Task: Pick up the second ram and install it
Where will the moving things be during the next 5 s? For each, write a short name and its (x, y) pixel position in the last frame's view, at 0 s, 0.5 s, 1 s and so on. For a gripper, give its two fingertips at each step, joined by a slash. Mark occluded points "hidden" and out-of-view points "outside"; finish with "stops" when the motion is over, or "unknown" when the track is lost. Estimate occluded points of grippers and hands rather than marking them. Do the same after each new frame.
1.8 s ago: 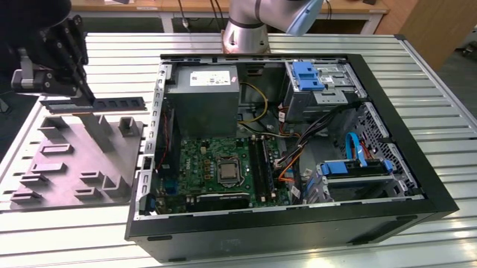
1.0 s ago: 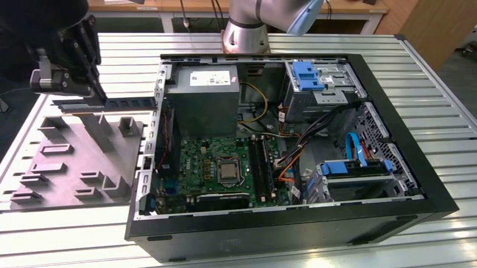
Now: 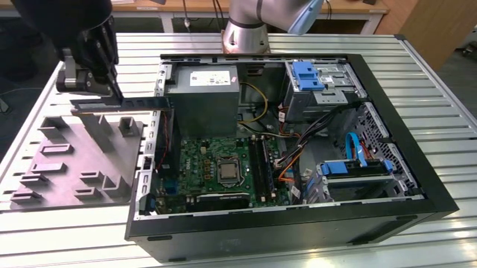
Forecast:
RAM stick: (121, 104) (128, 104) (136, 104) (143, 103) (153, 103) (163, 103) (175, 103) (187, 102) (201, 101) (215, 101) (224, 102)
gripper: (117, 111)/(117, 112) (124, 111)/(124, 111) (130, 110)/(130, 111) (138, 110)/(138, 111) (148, 110)/(148, 110) (158, 109)/(158, 110) (170, 108)/(170, 109) (182, 108)/(182, 109) (196, 107)/(196, 108) (210, 107)/(210, 107) (223, 106)/(223, 107)

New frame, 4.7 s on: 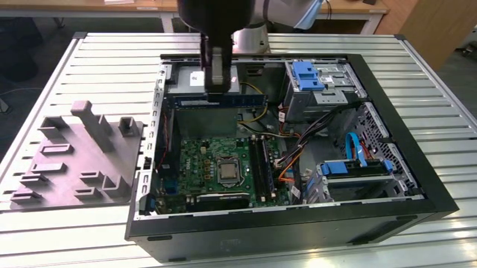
RAM stick: (221, 101) (227, 103) (233, 105) (240, 107) (242, 108) (242, 110) (242, 114) (243, 116) (244, 118) (245, 121) (245, 123)
gripper: (215, 106)/(215, 107) (227, 106)/(227, 107) (234, 108)/(235, 109) (237, 112)/(237, 112) (238, 112)/(238, 113) (238, 114)/(238, 115) (238, 118)/(238, 119) (238, 121)/(238, 122) (241, 122)/(241, 122) (242, 125)/(242, 126) (242, 127)/(242, 128)

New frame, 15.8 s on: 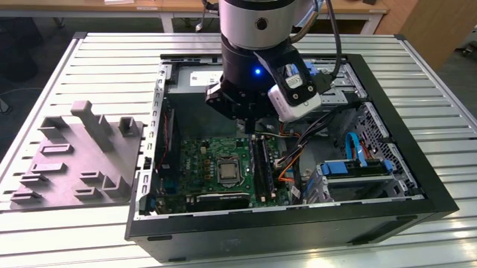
RAM stick: (250, 132) (253, 133) (255, 133) (258, 133) (259, 135) (259, 136) (259, 138) (259, 139) (258, 141) (258, 143) (258, 146)
gripper: (251, 135)/(251, 135) (252, 135)/(251, 135) (254, 135)/(253, 135) (259, 135)/(258, 135) (260, 137)/(259, 137) (260, 138)/(260, 138) (260, 139)/(259, 139) (260, 140)/(259, 140) (260, 141)/(259, 141) (259, 144)/(259, 144) (259, 147)/(258, 147)

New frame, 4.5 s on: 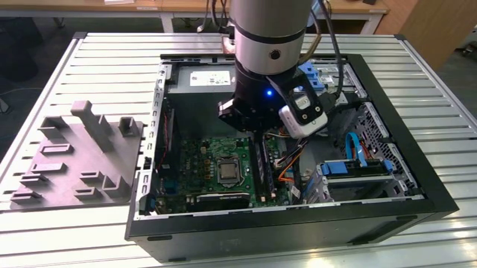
RAM stick: (258, 143) (258, 146) (259, 148) (262, 149) (267, 150) (269, 151) (268, 152) (267, 153) stops
gripper: (259, 144)/(259, 144) (259, 147)/(258, 147) (259, 150)/(259, 150) (262, 150)/(262, 150) (270, 151)/(269, 151) (271, 151)/(271, 151) (270, 152)/(270, 152) (269, 154)/(268, 154) stops

